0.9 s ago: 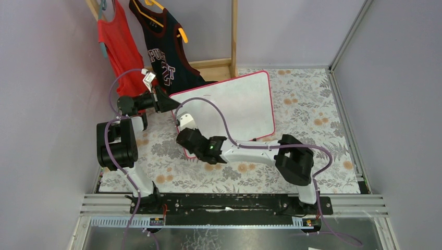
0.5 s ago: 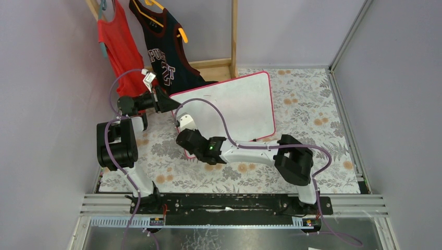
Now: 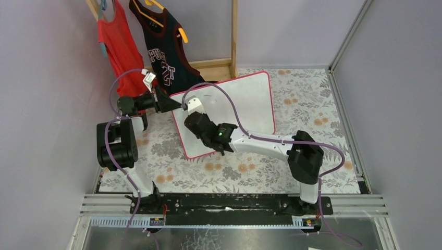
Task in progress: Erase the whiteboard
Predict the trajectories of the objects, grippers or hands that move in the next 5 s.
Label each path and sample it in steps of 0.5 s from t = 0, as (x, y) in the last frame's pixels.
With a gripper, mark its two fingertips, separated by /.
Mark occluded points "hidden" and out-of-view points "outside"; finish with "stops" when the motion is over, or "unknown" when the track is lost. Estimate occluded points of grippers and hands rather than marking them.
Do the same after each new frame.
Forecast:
blue eraser: hidden hidden hidden hidden hidden hidden hidden (300, 133) (298, 133) (294, 131) (291, 131)
robot's right gripper: (199, 123)/(199, 123) (188, 114)/(188, 114) (187, 130)/(187, 130) (194, 122)/(194, 122) (232, 108)/(232, 108) (287, 111)/(287, 111) (304, 132)/(304, 132) (303, 131)/(304, 132) (296, 131)/(304, 134) (294, 127)/(305, 132) (294, 127)/(304, 131)

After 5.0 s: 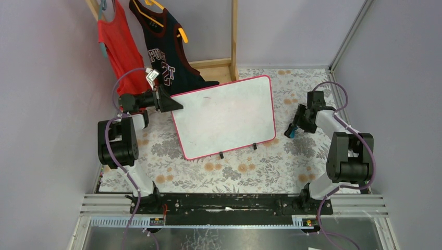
robot's left gripper: (184, 105)/(183, 106) (182, 99)/(181, 103) (172, 89)/(172, 93) (169, 80)/(169, 86) (167, 79)/(168, 88) (170, 93)/(171, 102) (149, 103)/(155, 110) (117, 116)/(127, 117) (114, 123)/(122, 123) (137, 124)/(142, 125) (143, 125)/(148, 126)

